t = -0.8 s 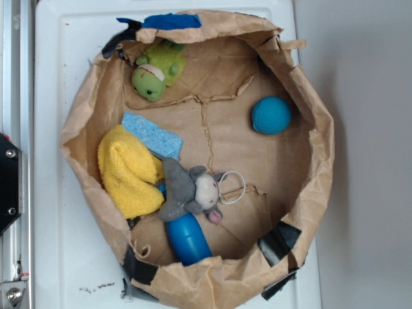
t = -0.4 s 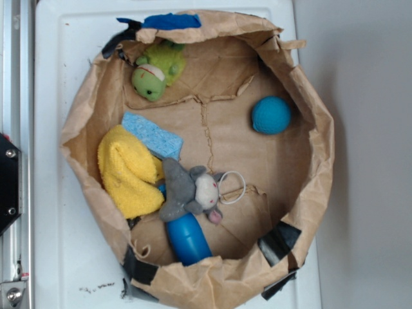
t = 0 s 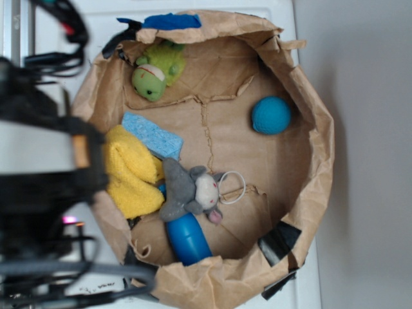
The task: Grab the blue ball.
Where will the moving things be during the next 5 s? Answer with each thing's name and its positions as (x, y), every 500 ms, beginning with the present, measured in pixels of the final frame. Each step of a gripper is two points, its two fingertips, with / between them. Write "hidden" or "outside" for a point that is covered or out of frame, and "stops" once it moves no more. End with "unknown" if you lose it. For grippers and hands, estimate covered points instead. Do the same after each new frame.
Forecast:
black robot gripper: outside outside outside (248, 149)/(248, 87) (248, 149)/(248, 87) (226, 166)/(232, 109) (246, 154)/(249, 98) (256, 145)/(255, 90) (258, 139)/(253, 85) (260, 138)/(254, 83) (271, 141)/(265, 89)

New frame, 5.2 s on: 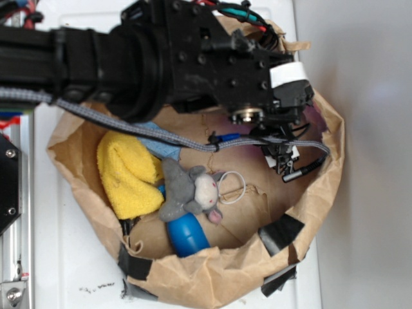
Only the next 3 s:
blue ball: hidden hidden hidden (267, 116) (261, 109) (262, 111) (227, 129)
black robot gripper: (276, 143)/(270, 91) (269, 140)/(266, 92) (265, 139)/(263, 97) (262, 137)/(262, 96) (255, 129)/(259, 89) (255, 132)/(261, 91) (220, 150)/(230, 108)

